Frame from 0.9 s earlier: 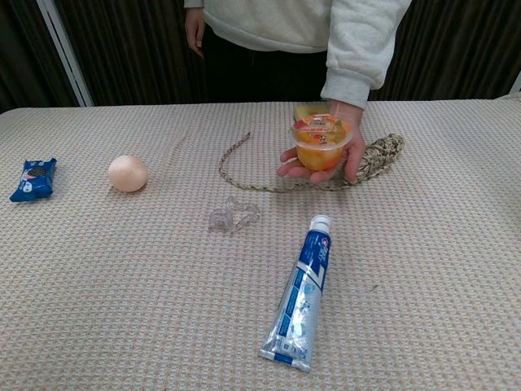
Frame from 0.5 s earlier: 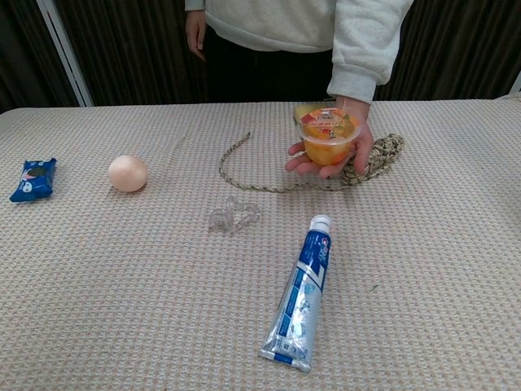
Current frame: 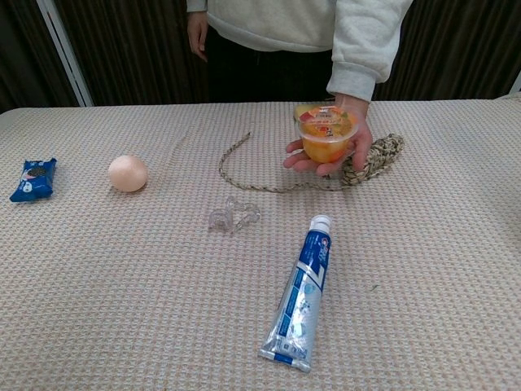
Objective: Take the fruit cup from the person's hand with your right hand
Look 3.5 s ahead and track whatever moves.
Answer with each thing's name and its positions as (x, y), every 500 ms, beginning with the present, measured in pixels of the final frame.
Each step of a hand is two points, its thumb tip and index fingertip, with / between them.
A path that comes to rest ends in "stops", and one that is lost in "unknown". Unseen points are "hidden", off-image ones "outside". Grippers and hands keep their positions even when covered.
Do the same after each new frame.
orange fruit cup: (326, 134) (329, 134) (331, 135) (330, 136) (328, 137) (330, 119) (422, 116) (503, 171)
robot hand: outside (434, 149)/(402, 72) (384, 152)/(357, 86) (341, 157)/(321, 100) (327, 160)/(313, 111) (328, 142)/(315, 95) (419, 142)/(402, 85) (504, 195)/(479, 142)
human hand on the right: (357, 169)/(319, 173) (361, 171)/(321, 174) (364, 173)/(323, 178) (365, 174)/(323, 179) (365, 177)/(322, 182) (363, 179)/(313, 186) (365, 175)/(309, 183) (372, 171)/(317, 182)

